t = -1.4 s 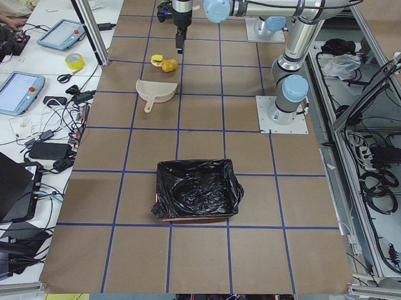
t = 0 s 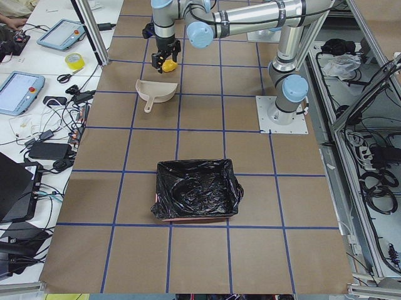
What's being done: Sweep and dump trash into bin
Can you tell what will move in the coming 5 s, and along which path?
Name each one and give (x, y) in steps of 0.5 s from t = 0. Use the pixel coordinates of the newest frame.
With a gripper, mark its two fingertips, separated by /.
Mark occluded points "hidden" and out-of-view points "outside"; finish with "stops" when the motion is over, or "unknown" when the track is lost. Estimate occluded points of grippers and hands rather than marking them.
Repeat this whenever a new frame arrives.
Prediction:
robot's left gripper: (161, 73)/(174, 63) (153, 91)/(171, 85) (144, 100)/(162, 98) (133, 104)/(150, 105) (136, 109)/(152, 109) (142, 110)/(157, 109) (144, 108)/(157, 107) (147, 108)/(156, 107) stops
robot's right gripper: outside outside outside (186, 1)/outside (190, 11)/(189, 4) (194, 13)/(193, 6) (195, 14)/(194, 7) (195, 14)/(194, 10) (194, 13)/(194, 11) (193, 11)/(193, 9) (192, 15)/(193, 12)

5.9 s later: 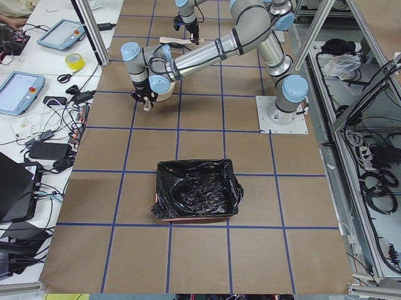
beige hand brush with black bristles: (177, 43) (176, 48) (176, 53) (175, 58) (175, 66) (174, 74) (174, 79) (173, 82) (170, 71) (164, 52) (160, 31)
robot's right gripper: (197, 45)/(198, 42) (196, 54)/(198, 51) (194, 58)/(195, 55) (191, 61)/(193, 58) (191, 67)/(192, 64) (192, 76)/(192, 73) (191, 85)/(192, 82) (189, 87)/(190, 84) (188, 78)/(188, 75) (181, 56)/(182, 53) (183, 30)/(184, 27)

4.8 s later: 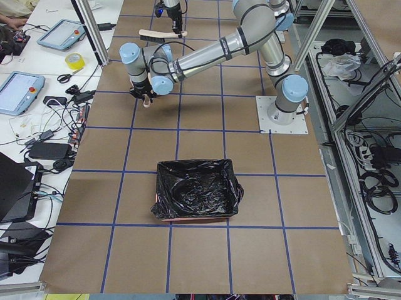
beige dustpan: (154, 85) (161, 100) (168, 117) (181, 150) (193, 184) (200, 197) (201, 195) (202, 194) (203, 192) (202, 180) (194, 151)
beige hand brush with black bristles: (159, 36) (163, 21) (168, 7) (170, 9) (171, 11) stops
yellow sponge: hidden hidden (162, 113) (171, 146) (180, 178) (188, 188) (195, 181) (202, 180) (209, 182) (213, 183) (213, 184)
orange-yellow toy potato: hidden hidden (178, 116) (191, 152) (204, 188) (213, 198) (220, 190) (221, 188) (218, 190) stops
pale curved pastry piece: hidden hidden hidden hidden (192, 189) (195, 186) (200, 180) (203, 176) (204, 173) (204, 172) hidden
robot's left gripper: (145, 102)/(151, 102) (145, 111)/(152, 111) (154, 135)/(161, 137) (167, 173)/(175, 176) (163, 213)/(171, 219) (156, 208)/(162, 214) (164, 199)/(170, 205) (173, 193)/(180, 198) (172, 189)/(179, 194) (171, 186)/(177, 191) (162, 161)/(169, 167)
robot's right gripper: (181, 38)/(182, 35) (187, 16)/(187, 14) (187, 6)/(187, 4) (189, 8)/(188, 6) (190, 11)/(189, 9) (190, 12)/(190, 10) (190, 12)/(190, 10) (190, 12)/(190, 10) (190, 13)/(190, 10) (187, 9)/(187, 3) outside

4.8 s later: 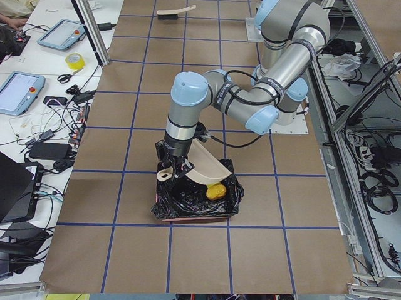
beige dustpan: (200, 165) (182, 123) (164, 100) (156, 94) (152, 92) (150, 91) (152, 92) (154, 92) stops
robot's left gripper: (166, 173)/(173, 179) (153, 138)/(160, 142) (146, 118)/(153, 120) (145, 113)/(151, 113) (143, 109)/(149, 109) (143, 107)/(149, 108) (144, 108)/(150, 108) (147, 108)/(153, 108) (148, 110)/(155, 109) (145, 100)/(161, 99) (158, 68)/(176, 64)

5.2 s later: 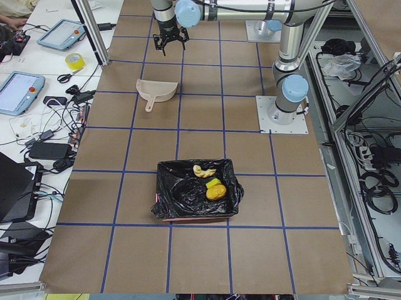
robot's left gripper: (166, 55)/(184, 49) (184, 46)/(198, 35) (189, 45)/(194, 32) (191, 43)/(190, 29) (191, 46)/(189, 32) (194, 48)/(192, 35) (194, 50)/(192, 37) stops

